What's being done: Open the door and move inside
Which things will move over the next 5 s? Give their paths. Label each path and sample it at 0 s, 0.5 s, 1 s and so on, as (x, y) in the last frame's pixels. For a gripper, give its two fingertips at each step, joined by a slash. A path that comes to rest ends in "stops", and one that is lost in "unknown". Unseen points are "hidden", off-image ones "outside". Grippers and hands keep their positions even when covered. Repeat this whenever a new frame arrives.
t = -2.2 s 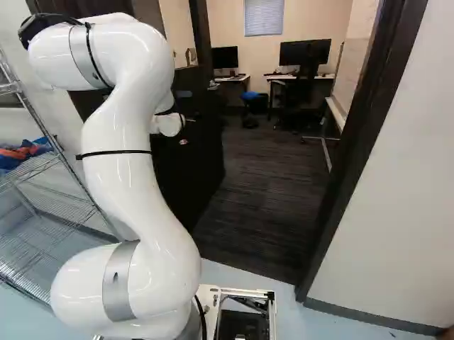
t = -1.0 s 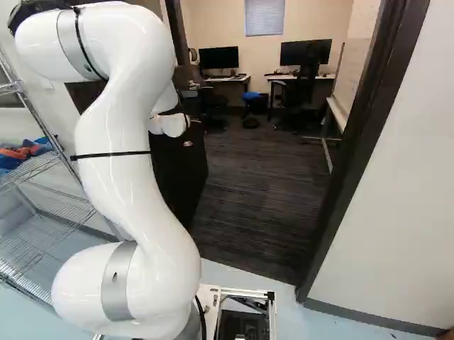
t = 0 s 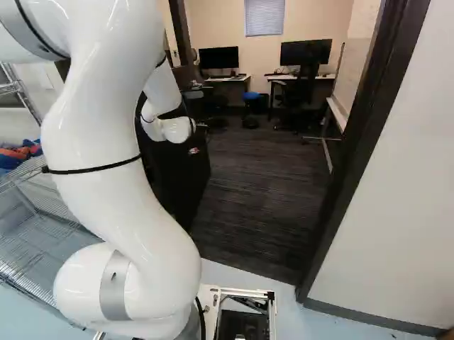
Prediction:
dark brown door with window: (155, 95) (155, 95) (155, 95) (155, 95) (155, 95) (155, 95) (155, 95) (155, 95) (154, 95) (152, 97) (130, 102)
black robot gripper: (206, 113)/(177, 109) (209, 117)/(178, 113) (213, 122)/(180, 117) (216, 127)/(182, 122) (219, 132)/(183, 126) (222, 143)/(184, 136) (225, 154)/(185, 147) (227, 159)/(185, 152) stops

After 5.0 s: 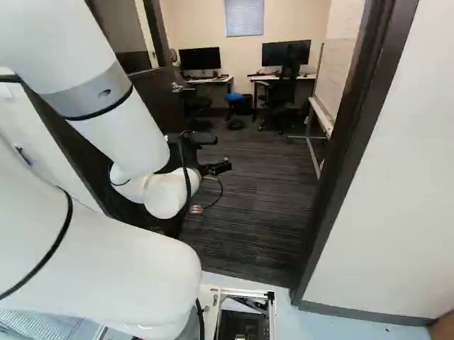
dark brown door with window: (130, 102) (120, 106) (114, 108) (107, 112) (98, 117) (88, 123) (77, 130) (64, 140) (49, 153) (35, 170) (25, 188)

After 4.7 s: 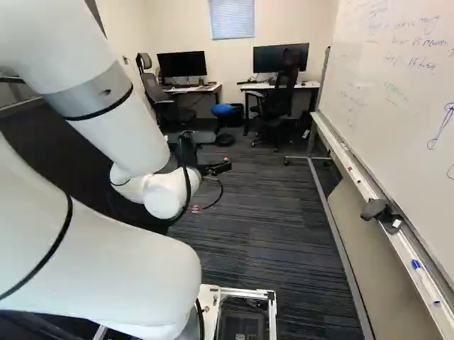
dark brown door with window: (31, 176) (21, 195) (15, 216) (11, 239) (7, 264) (10, 291) hidden hidden hidden hidden hidden

